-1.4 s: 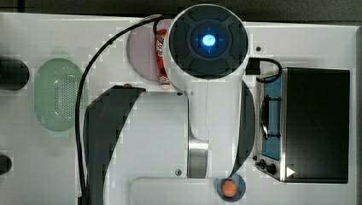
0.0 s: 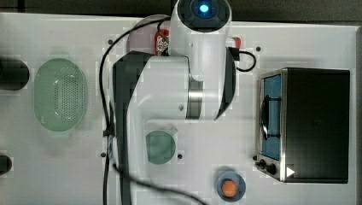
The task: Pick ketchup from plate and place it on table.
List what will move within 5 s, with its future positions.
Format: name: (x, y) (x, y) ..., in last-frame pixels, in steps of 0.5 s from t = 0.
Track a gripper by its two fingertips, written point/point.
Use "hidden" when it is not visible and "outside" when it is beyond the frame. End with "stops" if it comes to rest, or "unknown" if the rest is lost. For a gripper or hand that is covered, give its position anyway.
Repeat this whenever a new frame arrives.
red ketchup bottle: (165, 57) hidden hidden hidden hidden hidden hidden hidden (194, 109) hidden hidden
gripper: (196, 92)/(173, 70) (186, 81)/(163, 69) (182, 63)/(158, 59) (181, 60)/(158, 58) (175, 57)/(158, 56) (174, 57)/(159, 56) (173, 58)/(155, 55) (188, 62)/(164, 57) (208, 101)/(186, 95) (203, 125)/(186, 119) (199, 132)/(180, 126)

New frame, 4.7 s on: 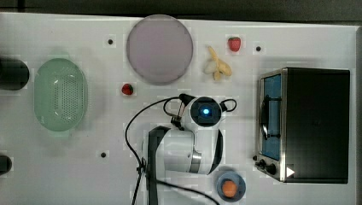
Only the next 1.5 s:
gripper: (199, 130)/(182, 125) (201, 130)/(178, 124) (204, 122)/(178, 110) (219, 122)/(186, 93)

